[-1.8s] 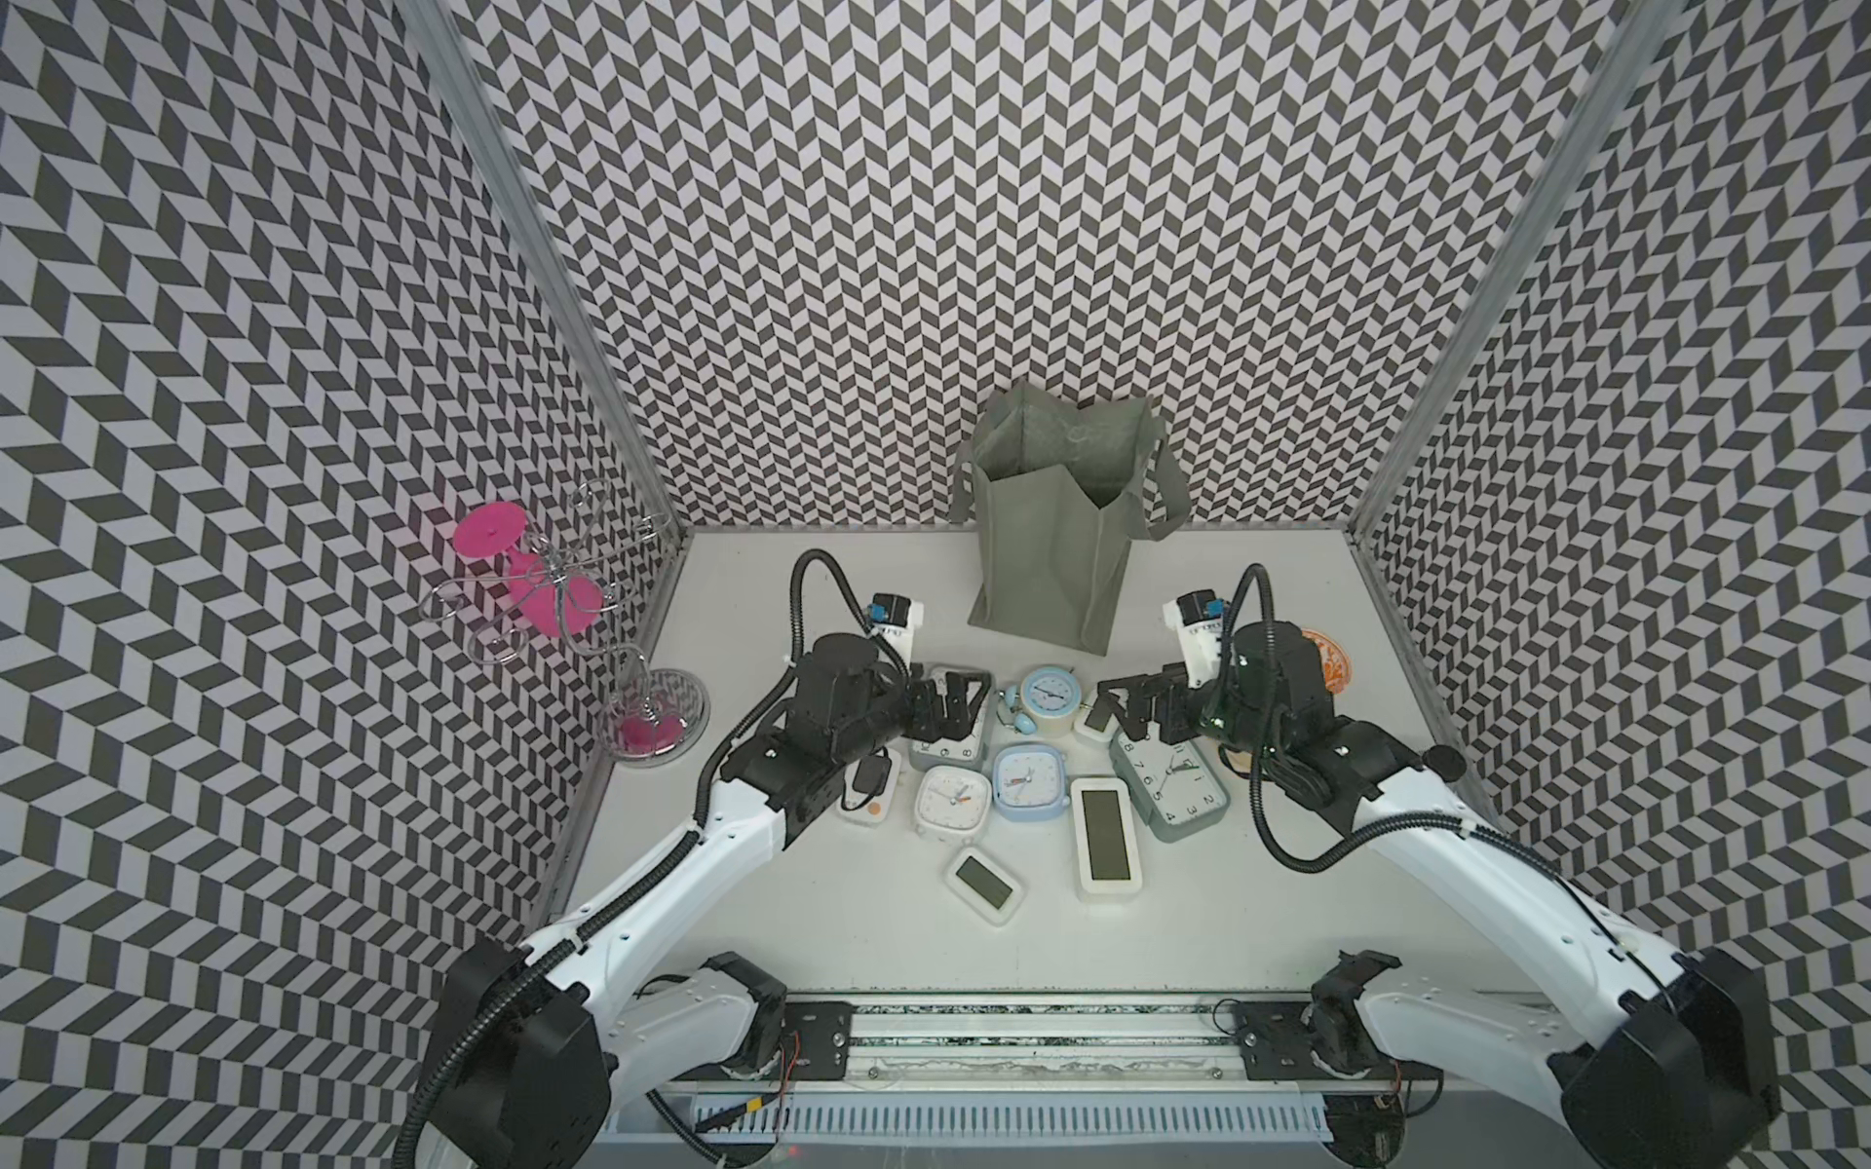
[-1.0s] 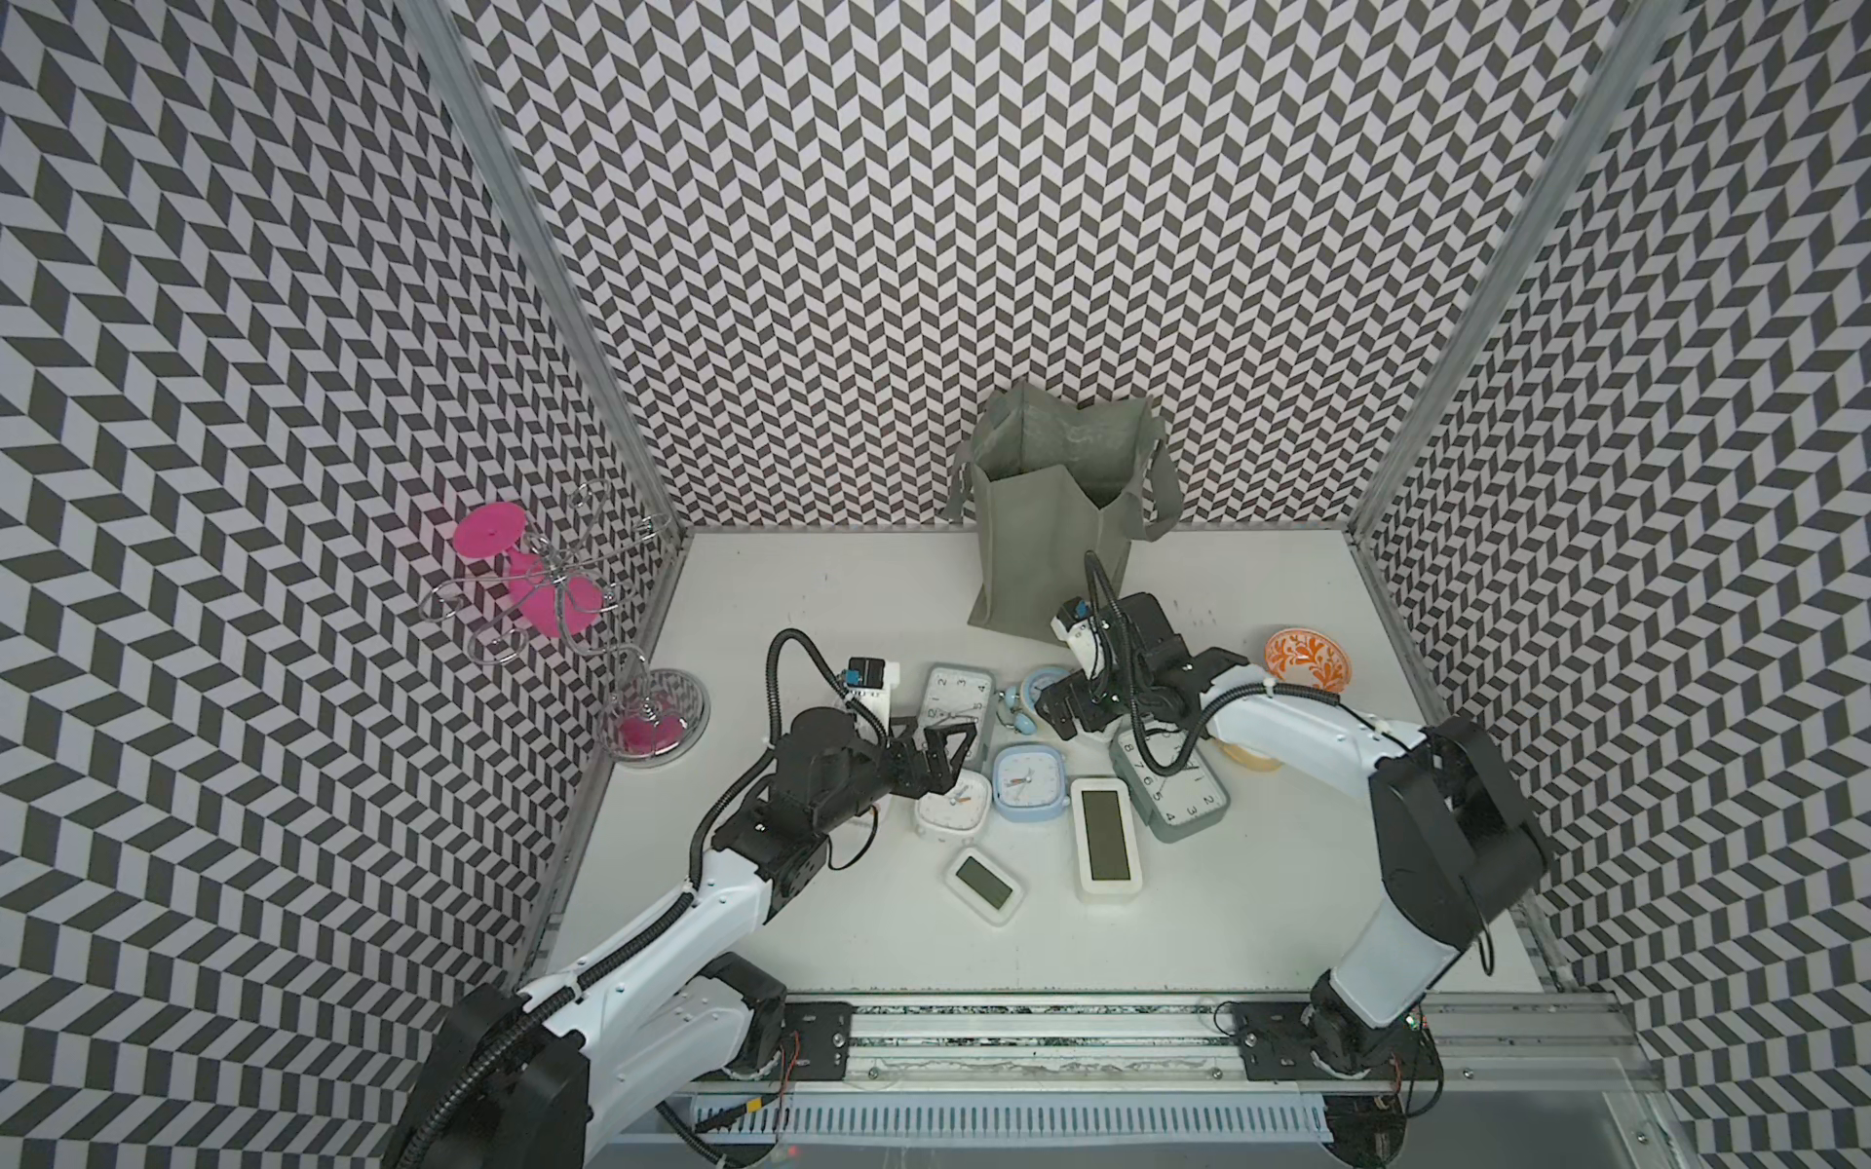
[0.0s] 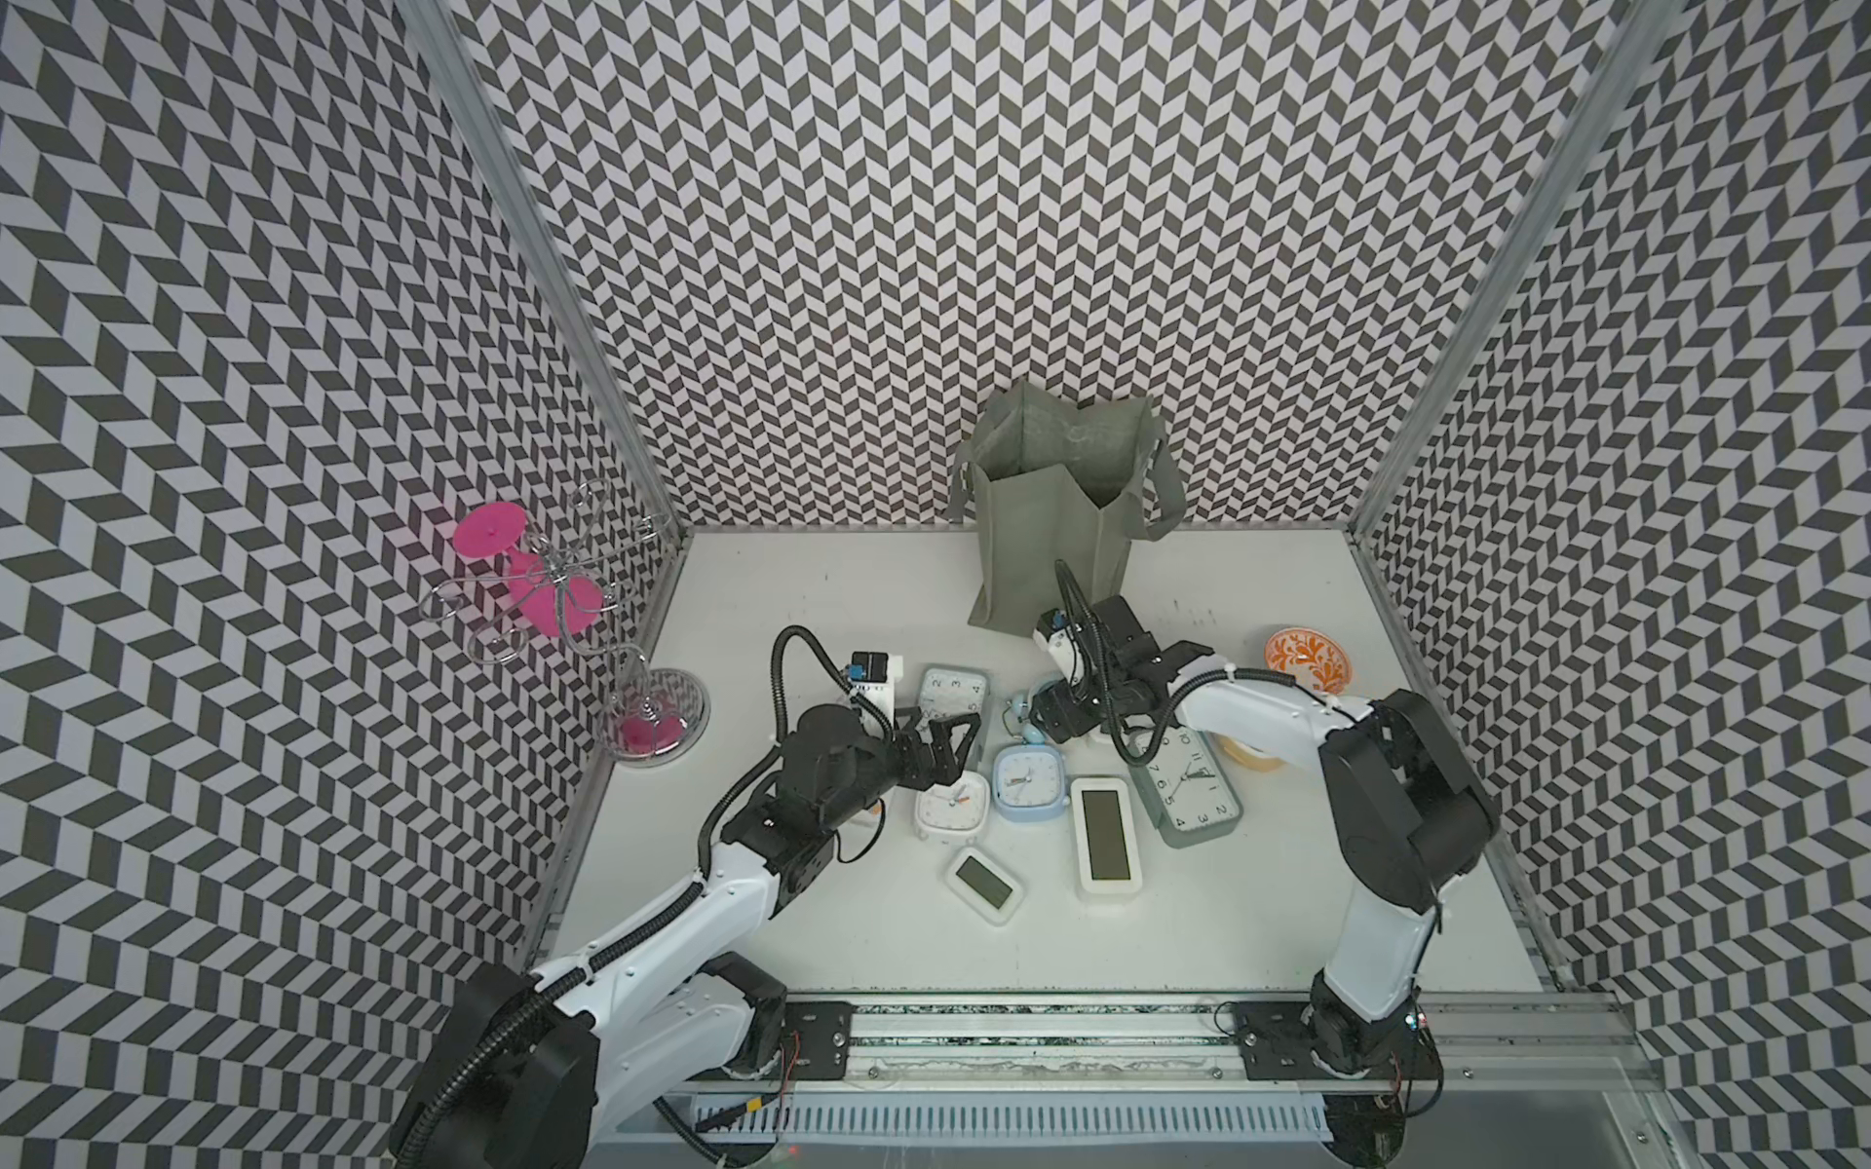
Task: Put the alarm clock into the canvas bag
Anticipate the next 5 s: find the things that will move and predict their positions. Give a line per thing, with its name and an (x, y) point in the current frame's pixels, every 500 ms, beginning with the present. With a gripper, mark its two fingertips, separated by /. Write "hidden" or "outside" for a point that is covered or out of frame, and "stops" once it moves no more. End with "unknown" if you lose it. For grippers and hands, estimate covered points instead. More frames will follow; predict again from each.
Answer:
blue twin-bell alarm clock: (1049, 701) (1098, 614) (1129, 453) (1112, 430) (1096, 411) (1102, 433) (1122, 491) (1116, 538) hidden hidden hidden
olive canvas bag: (1061, 514) (1061, 514) (1058, 515) (1055, 516) (1052, 518) (1063, 534) (1077, 548) (1083, 549) (1095, 551) stops
left gripper: (979, 716)/(959, 774) (996, 626)/(976, 687) (1006, 438)/(992, 498) (988, 437)/(978, 485) (971, 437)/(966, 472) (1000, 455)/(997, 469) (1034, 457)/(1031, 469) (1054, 461)/(1051, 472) stops
right gripper: (1032, 696)/(1052, 734) (1078, 622)/(1106, 668) (1097, 470)/(1132, 521) (1083, 440)/(1112, 486) (1070, 414)/(1093, 454) (1078, 439)/(1100, 477) (1099, 497)/(1119, 535) (1097, 544)/(1117, 580) (1069, 543)/(1093, 578) (1058, 524)/(1082, 567) (1122, 552)/(1141, 603)

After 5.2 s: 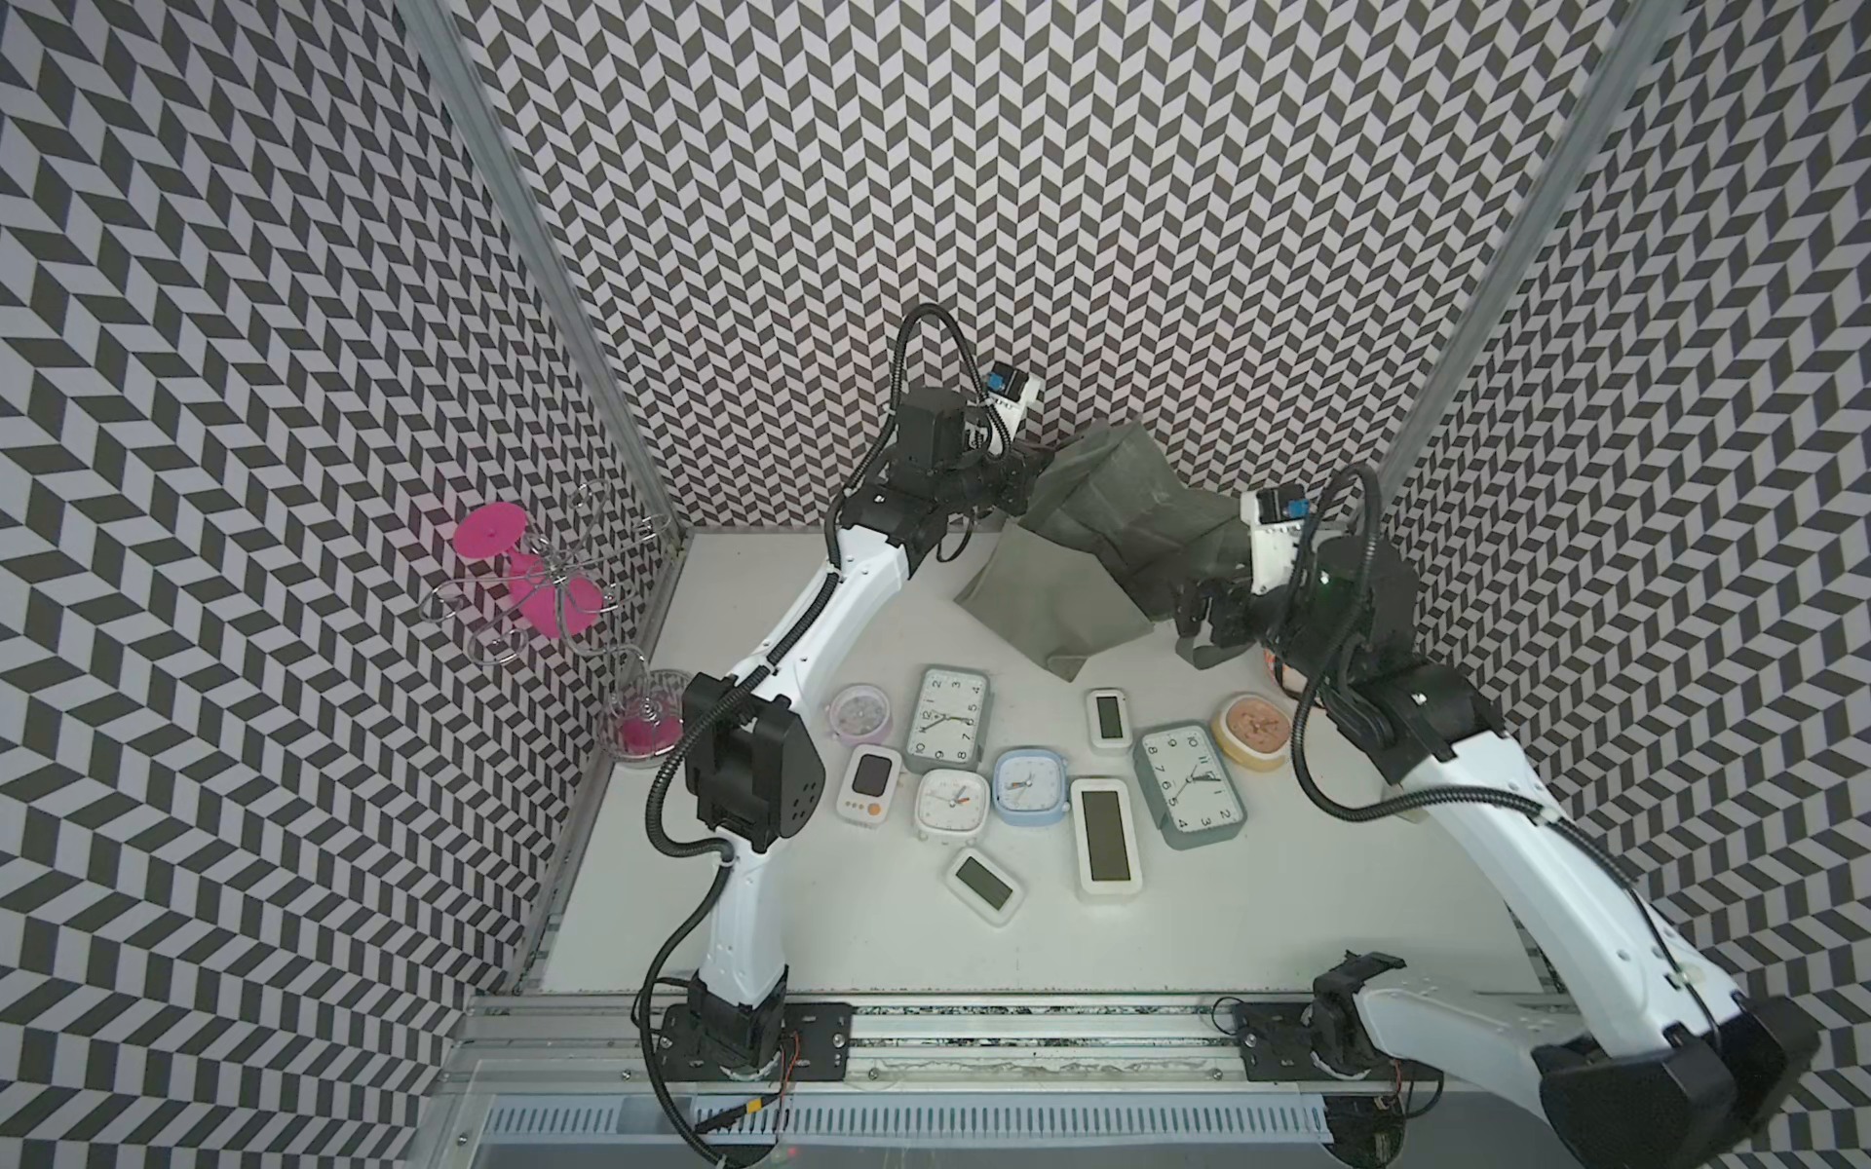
small white digital clock: (1108, 716) (1108, 716) (1108, 716) (1108, 716) (1108, 716) (1096, 722) (1140, 561) (1161, 445) (1088, 509) (1070, 526) hidden
right gripper: (1178, 587)/(1193, 640) (1169, 731)/(1178, 780) (1142, 729)/(1147, 775) (1088, 696)/(1090, 739) (1088, 699)/(1092, 741) (1073, 713)/(1082, 754) (1112, 564)/(1125, 608) (1131, 455)/(1148, 500) (1073, 509)/(1088, 544) (1058, 526)/(1073, 558) (1068, 528)/(1089, 573)

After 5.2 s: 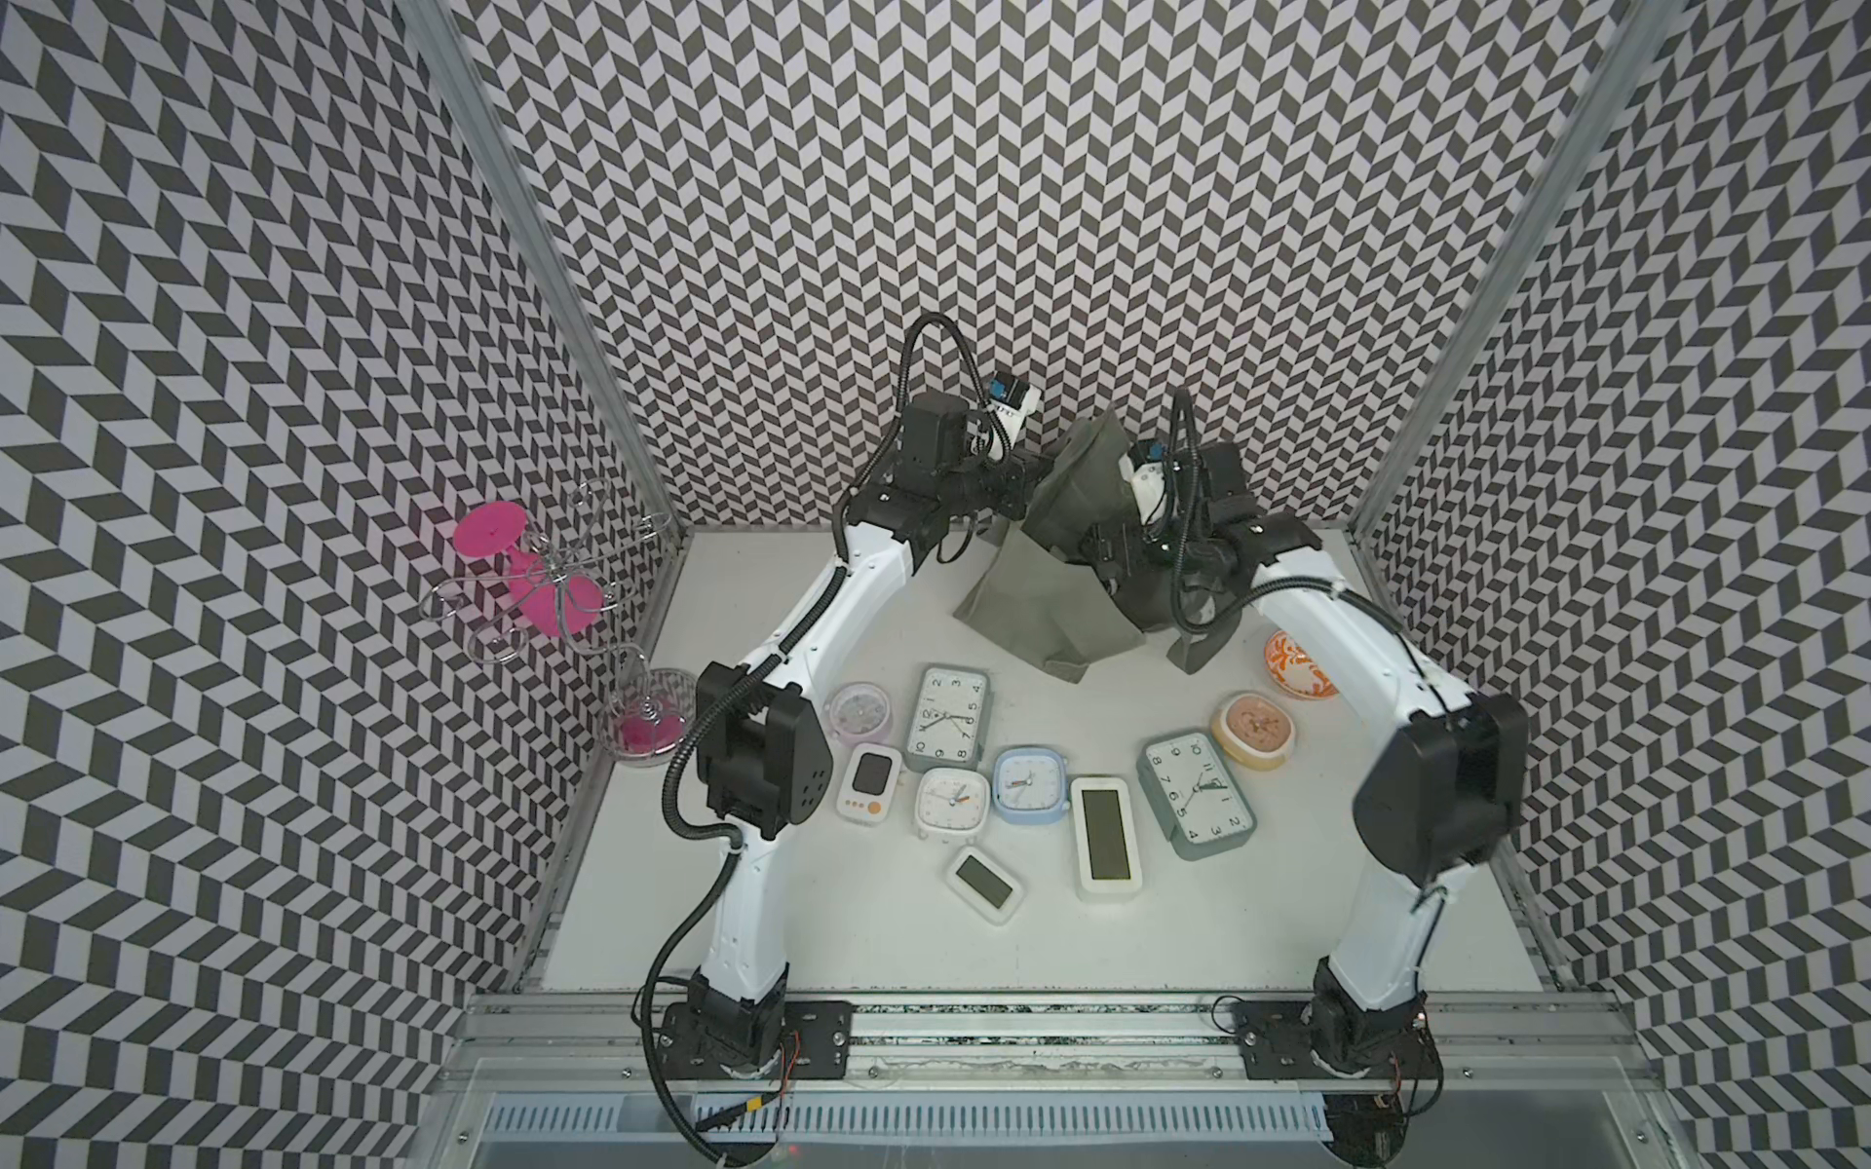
long white digital clock: (1105, 836) (1105, 836) (1105, 836) (1105, 836) (1111, 797) (1141, 665) (1143, 533) (1128, 456) (1105, 477) (1093, 485) hidden
right gripper: (1082, 532)/(1102, 582) (1086, 679)/(1104, 726) (1082, 804)/(1090, 850) (1073, 810)/(1082, 859) (1075, 783)/(1090, 833) (1101, 663)/(1124, 721) (1106, 534)/(1127, 592) (1097, 460)/(1115, 513) (1078, 483)/(1099, 528) (1069, 503)/(1092, 544) (1112, 525)/(1130, 575)

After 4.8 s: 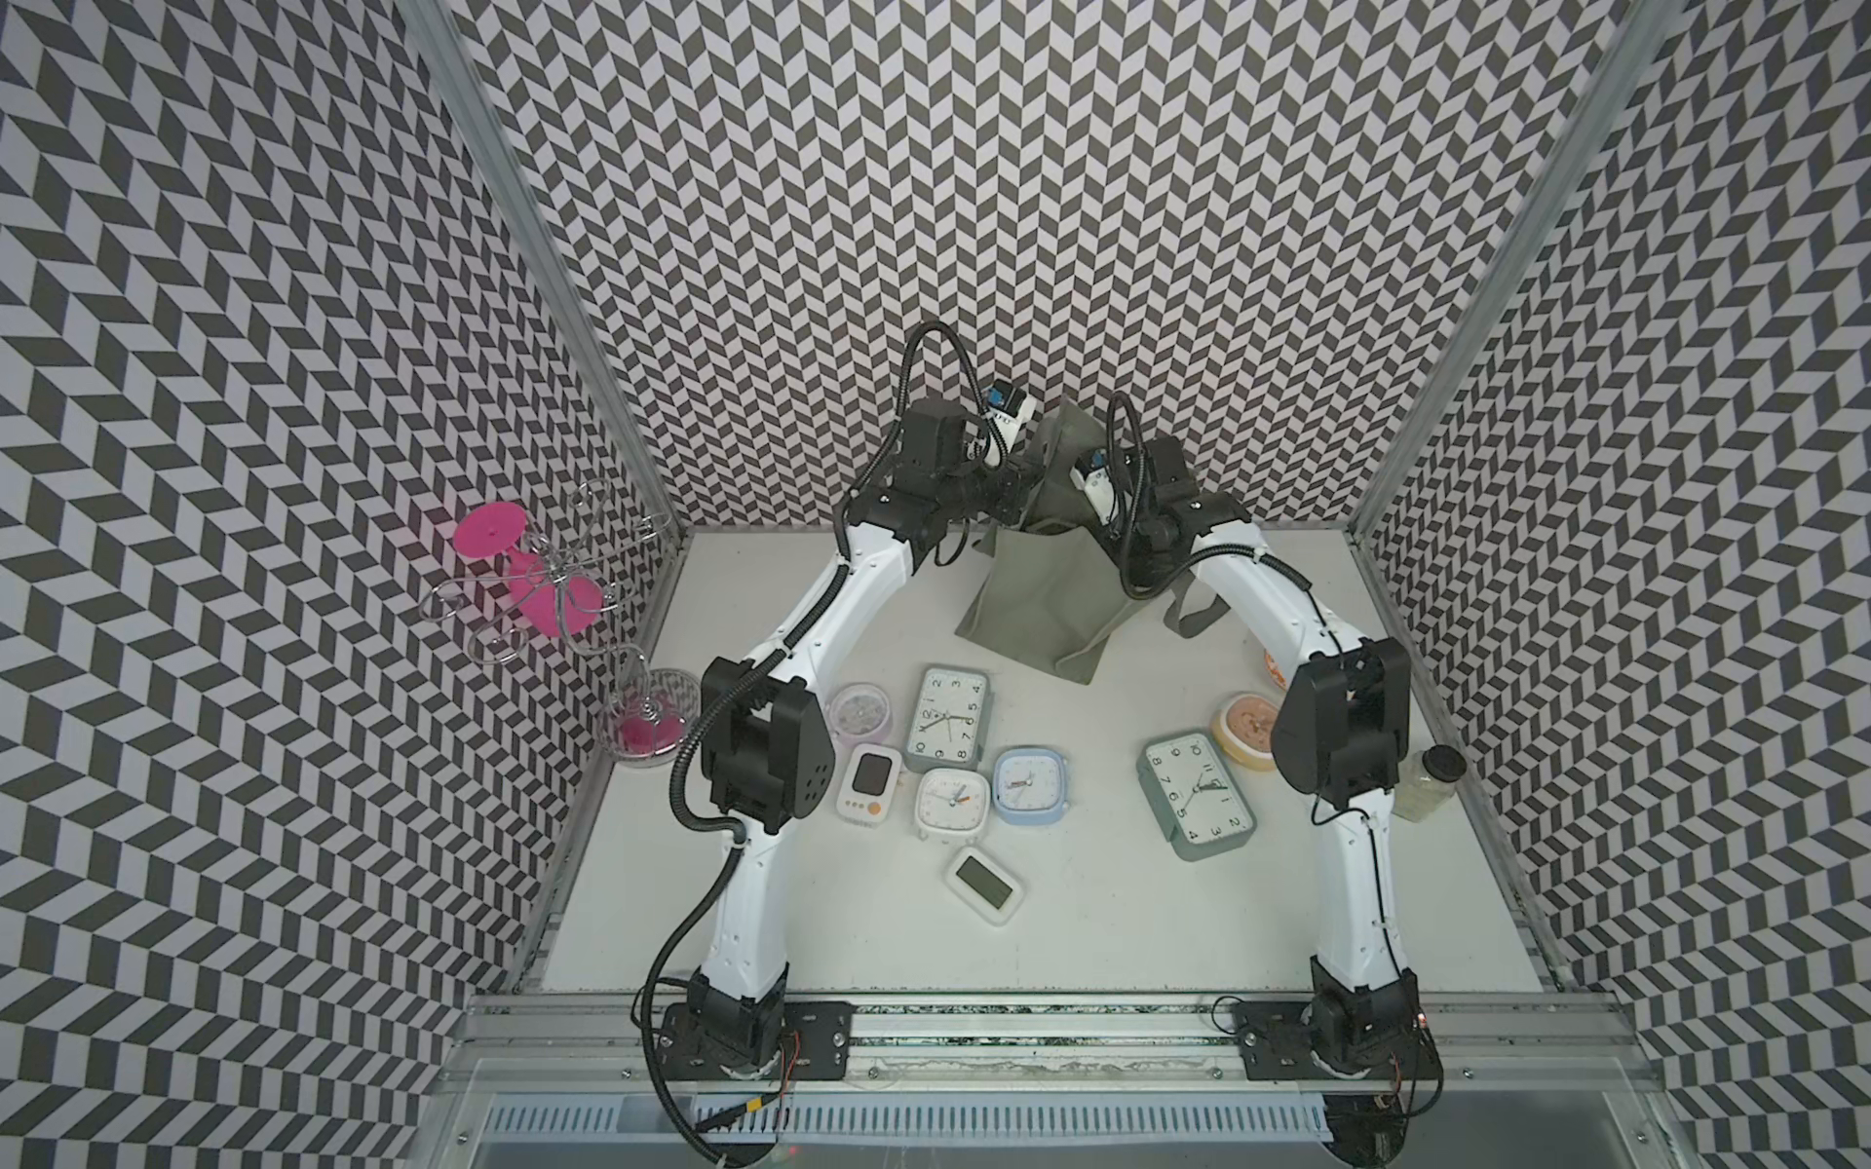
blue square clock: (1029, 780) (1029, 780) (1029, 780) (1029, 780) (1029, 780) (1029, 780) (1029, 780) (1029, 780) (1028, 780) (1028, 776) (1045, 738)
right gripper: (1067, 517)/(1090, 558) (1164, 535)/(1175, 593) (1249, 646)/(1246, 697) (1200, 710)/(1204, 753) (1083, 766)/(1113, 808) (1051, 771)/(1084, 802) (1042, 784)/(1078, 813) (1033, 788)/(1071, 819) (1030, 794)/(1061, 823) (1037, 793)/(1057, 815) (1057, 759)/(1076, 780)

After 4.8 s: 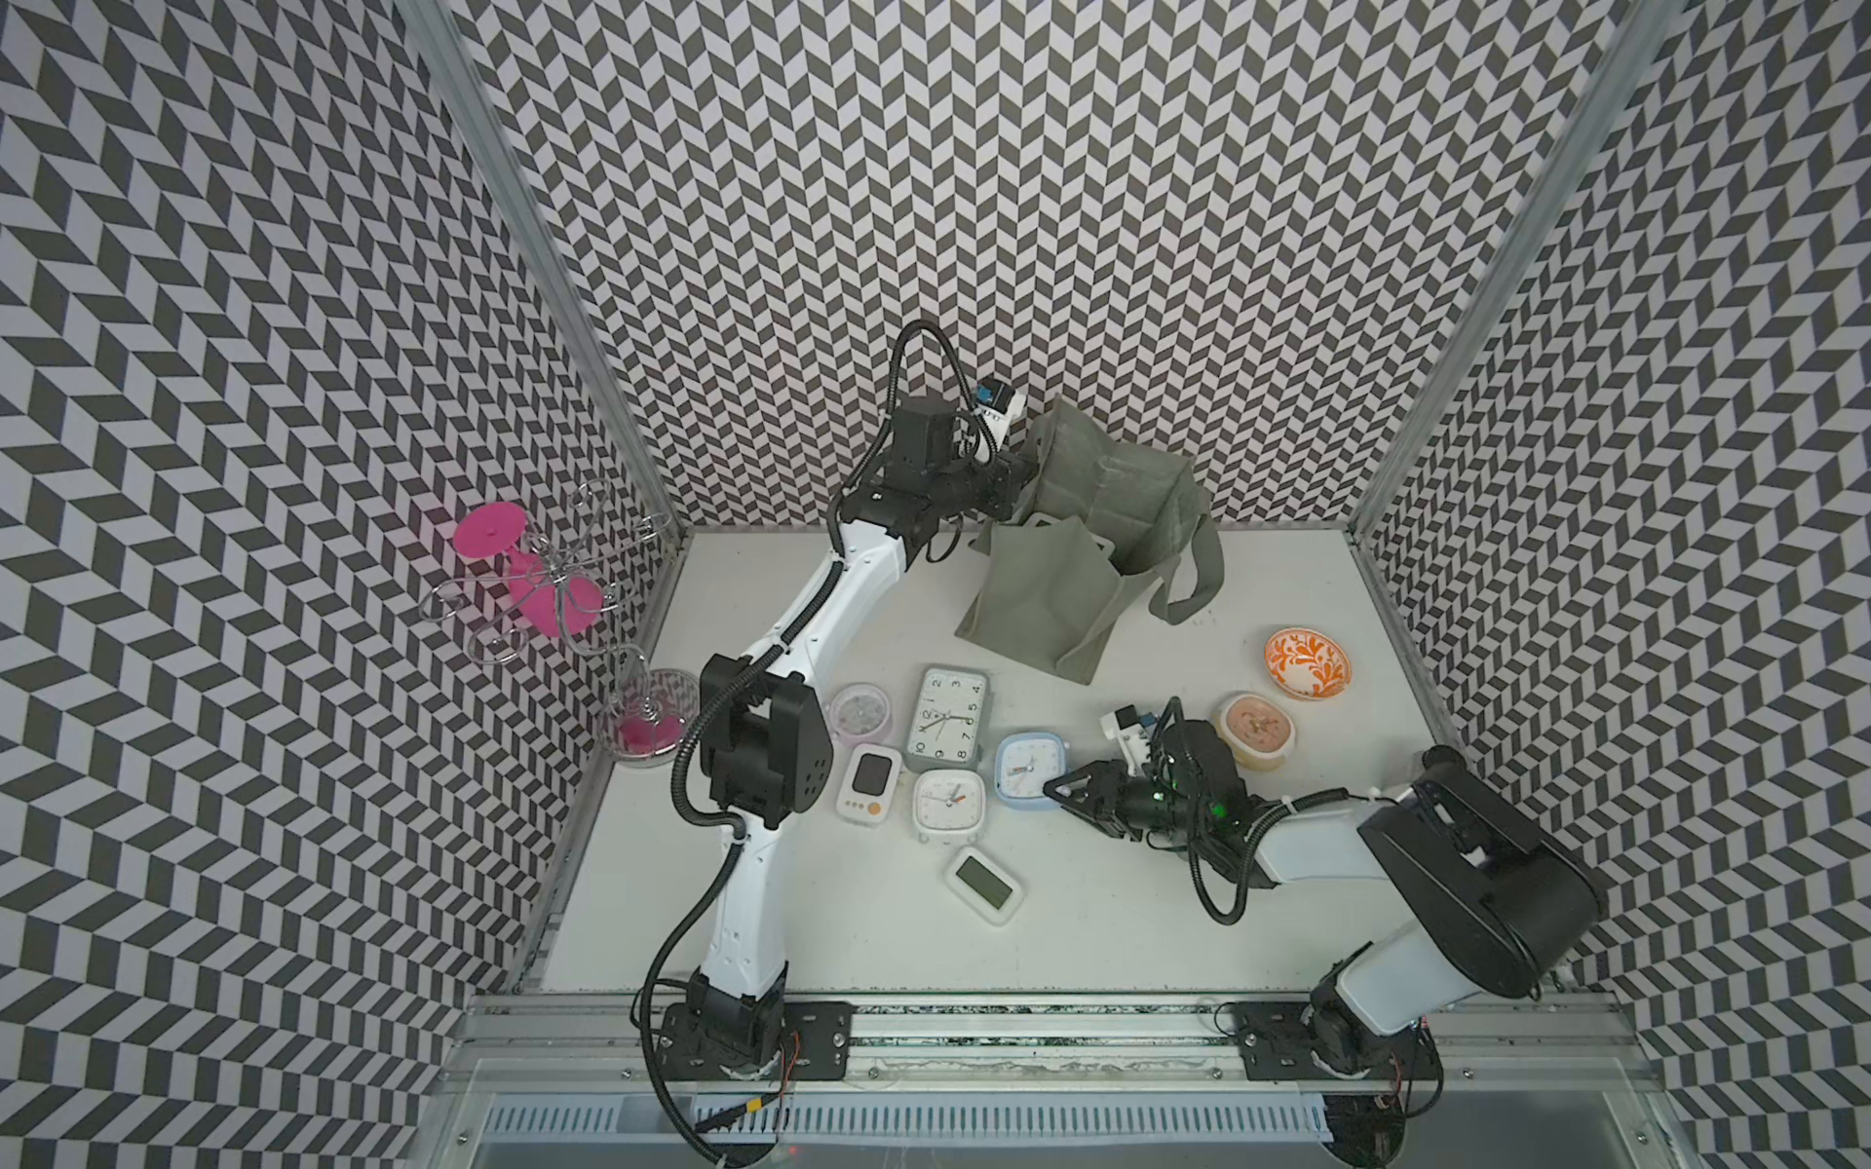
blue square clock: (1032, 769) (1064, 693) (1119, 509) (1098, 479) (1078, 496) (1065, 514) stops
right gripper: (1044, 786)/(1064, 807) (1076, 719)/(1093, 739) (1124, 545)/(1141, 574) (1102, 506)/(1115, 536) (1086, 510)/(1100, 539) (1080, 520)/(1101, 563) (1129, 552)/(1145, 605) (1038, 763)/(1088, 812) (979, 862)/(1020, 909) (959, 891)/(1000, 941) (965, 891)/(1003, 932)

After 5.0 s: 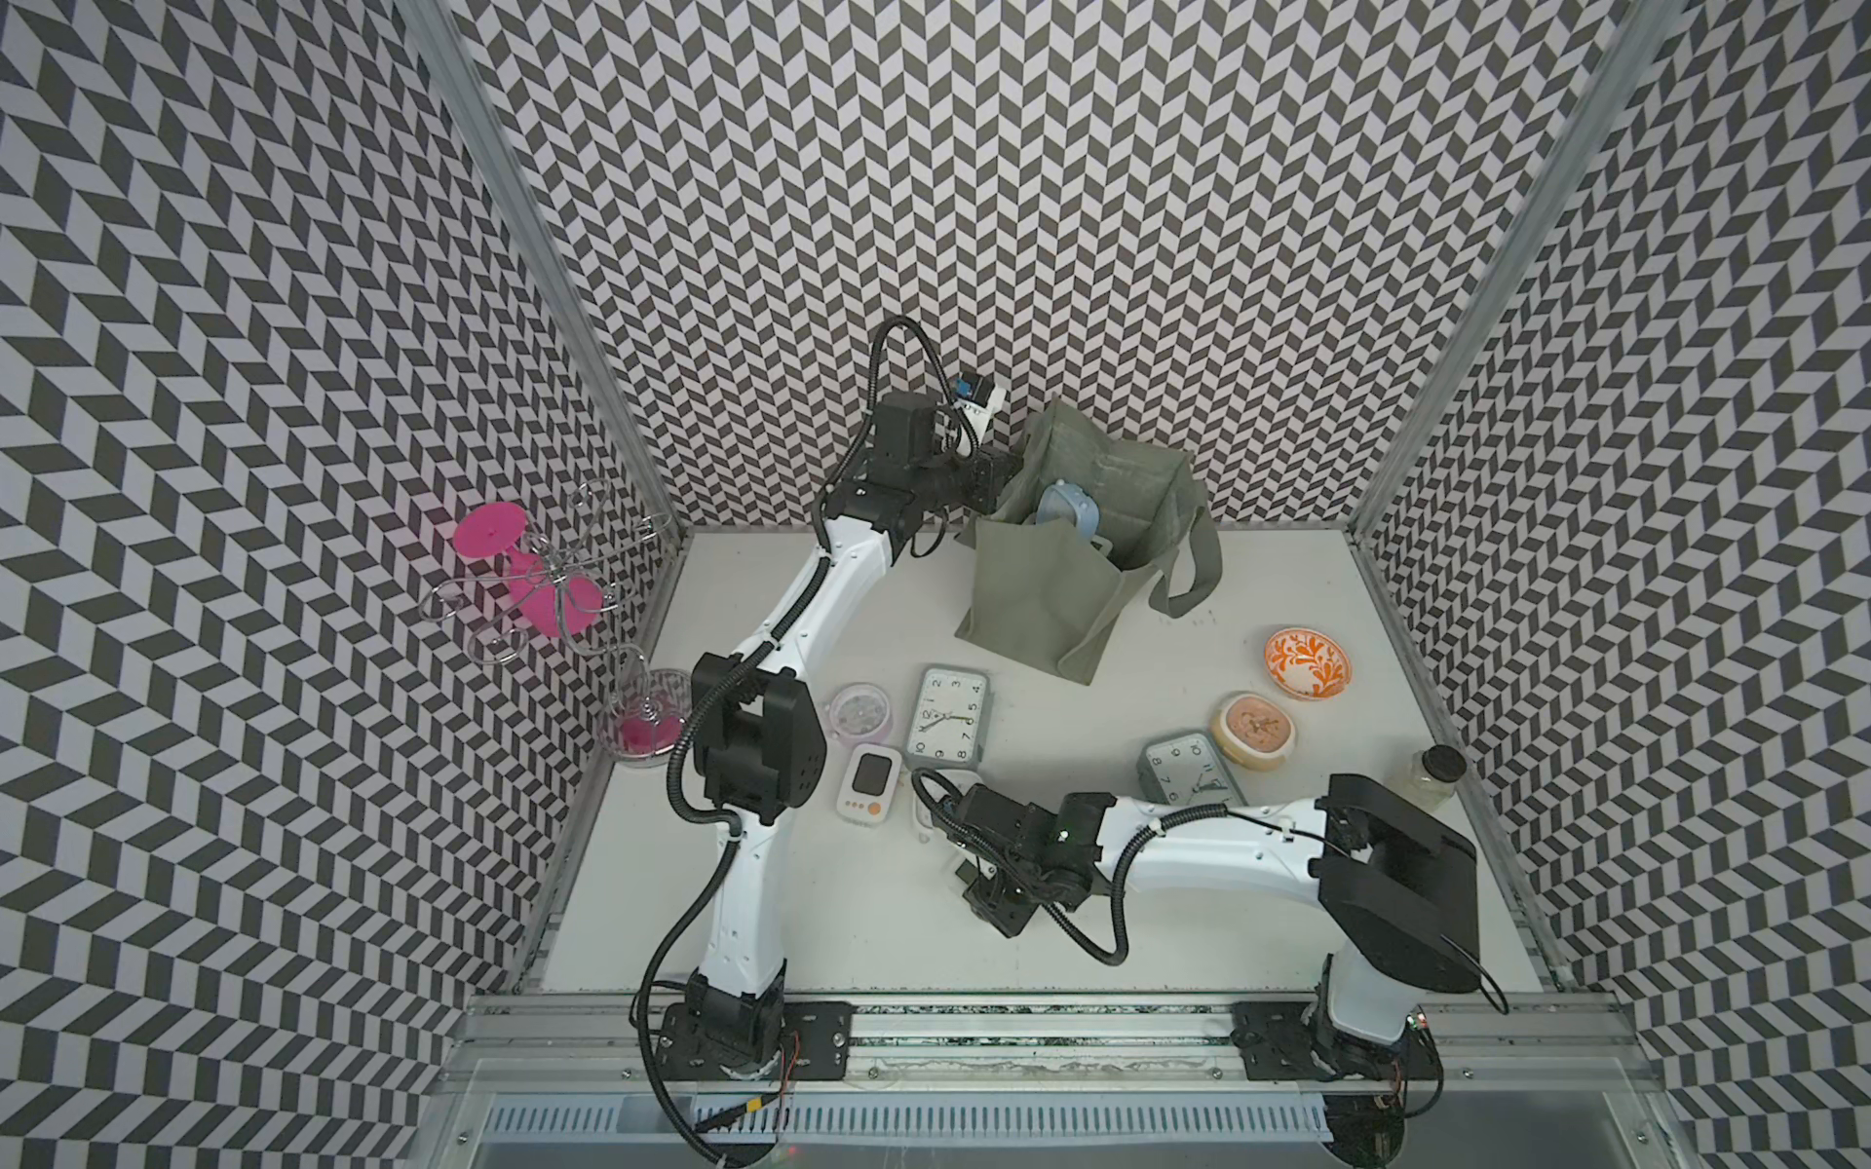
white rounded digital clock: (982, 886) (1063, 680) (1108, 520) (1111, 457) (1090, 488) hidden hidden hidden hidden hidden hidden
right gripper: (965, 891)/(1003, 932) (1046, 699)/(1082, 739) (1091, 538)/(1119, 579) (1094, 473)/(1117, 512) (1079, 503)/(1102, 541) (1077, 515)/(1100, 553) (1074, 522)/(1106, 565) (1048, 642)/(1095, 689) (982, 777)/(1032, 815) (915, 783)/(938, 833) (901, 786)/(915, 836)

